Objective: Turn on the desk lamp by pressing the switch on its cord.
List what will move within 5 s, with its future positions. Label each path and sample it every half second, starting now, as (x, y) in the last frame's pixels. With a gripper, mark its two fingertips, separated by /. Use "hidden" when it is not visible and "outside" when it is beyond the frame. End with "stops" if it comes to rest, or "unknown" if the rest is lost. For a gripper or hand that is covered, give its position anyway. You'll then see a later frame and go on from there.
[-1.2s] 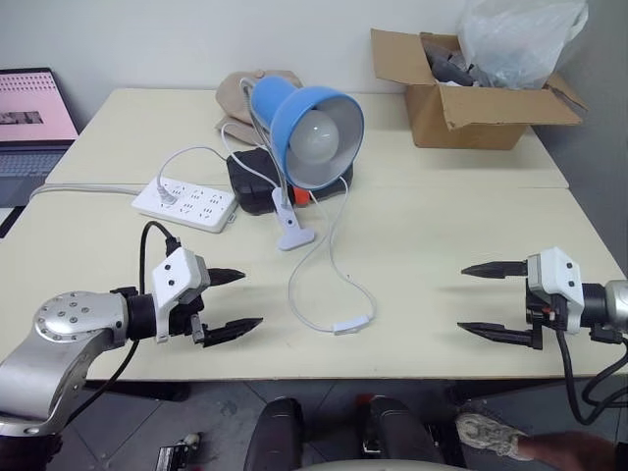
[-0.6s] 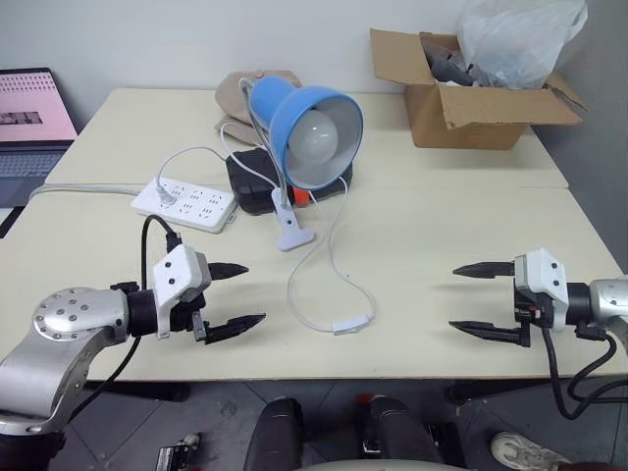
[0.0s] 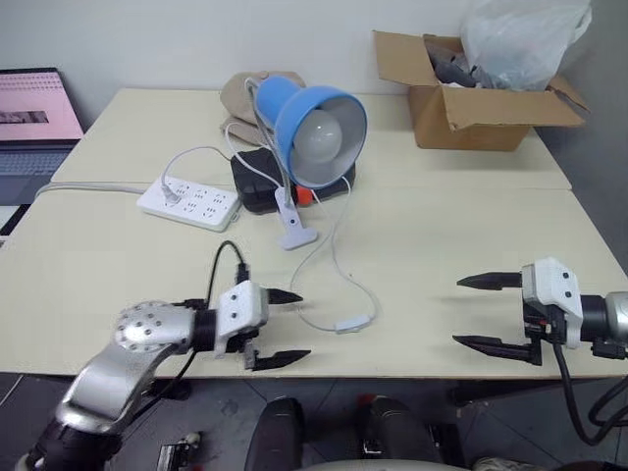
white inline cord switch: (353, 324) (354, 324) (355, 323) (349, 309) (342, 292) (338, 286) (338, 286) (338, 287) (339, 287) (343, 282) (348, 276)
left gripper: (303, 299)/(311, 351) (334, 300)/(339, 348) (347, 307)/(350, 343) (344, 299)/(347, 325) (336, 287)/(340, 304) (333, 283)/(337, 295) (333, 283)/(336, 296) (333, 284)/(336, 297) (334, 285)/(337, 297) (334, 273)/(339, 295) (334, 261)/(341, 292)
right gripper: (456, 283)/(452, 337) (463, 284)/(456, 340) (463, 283)/(456, 340) (434, 274)/(426, 328) (398, 261)/(389, 313) (357, 260)/(352, 308) (342, 265)/(338, 305) (341, 275)/(339, 300) (341, 281)/(339, 296) (369, 273)/(363, 298) (398, 265)/(386, 301)

